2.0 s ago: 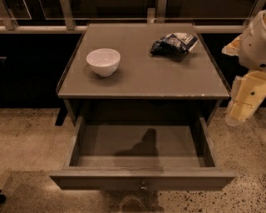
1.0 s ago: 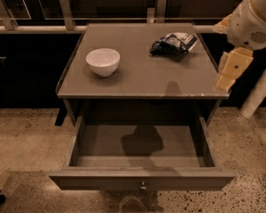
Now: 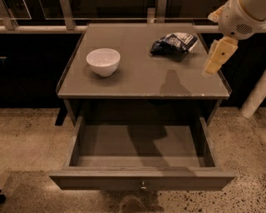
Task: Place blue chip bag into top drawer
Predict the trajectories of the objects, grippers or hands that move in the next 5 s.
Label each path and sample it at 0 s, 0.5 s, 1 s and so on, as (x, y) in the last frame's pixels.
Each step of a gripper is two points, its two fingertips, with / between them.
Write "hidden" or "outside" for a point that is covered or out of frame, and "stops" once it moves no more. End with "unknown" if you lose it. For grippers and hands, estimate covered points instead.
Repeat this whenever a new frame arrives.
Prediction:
blue chip bag: (174, 45) (174, 45) (174, 45) (174, 45) (174, 45) (173, 45) (171, 48) (169, 48) (170, 48) (172, 47) (185, 32)
yellow-fingered robot gripper: (206, 74)/(209, 17) (197, 70)/(206, 18) (188, 65)/(200, 19) (177, 64)/(189, 23) (170, 65)/(180, 28) (169, 64)/(177, 33) (169, 59)/(173, 39) (171, 54)/(173, 42) (173, 51)/(175, 43) (176, 49)/(178, 42) (190, 33)/(193, 28)

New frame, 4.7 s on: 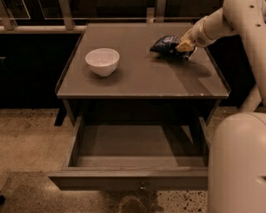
blue chip bag: (173, 47) (191, 24) (209, 1) (202, 10) (185, 48) (167, 83) (164, 95) (166, 111) (170, 126) (174, 133) (173, 133)
yellow-fingered robot gripper: (177, 49)/(179, 42) (196, 25)/(200, 21) (214, 1)/(221, 0) (208, 17)/(217, 11) (190, 59)/(200, 53) (171, 94)/(180, 91) (166, 109)/(175, 105) (167, 126)/(175, 122) (170, 138)/(179, 136) (172, 143)/(180, 142) (172, 143)/(180, 142)

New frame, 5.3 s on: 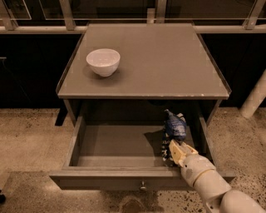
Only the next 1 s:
blue chip bag: (173, 133) (172, 136) (166, 144)
yellow-fingered robot gripper: (172, 143)/(180, 142) (166, 144)/(185, 142) (152, 149)/(199, 142)

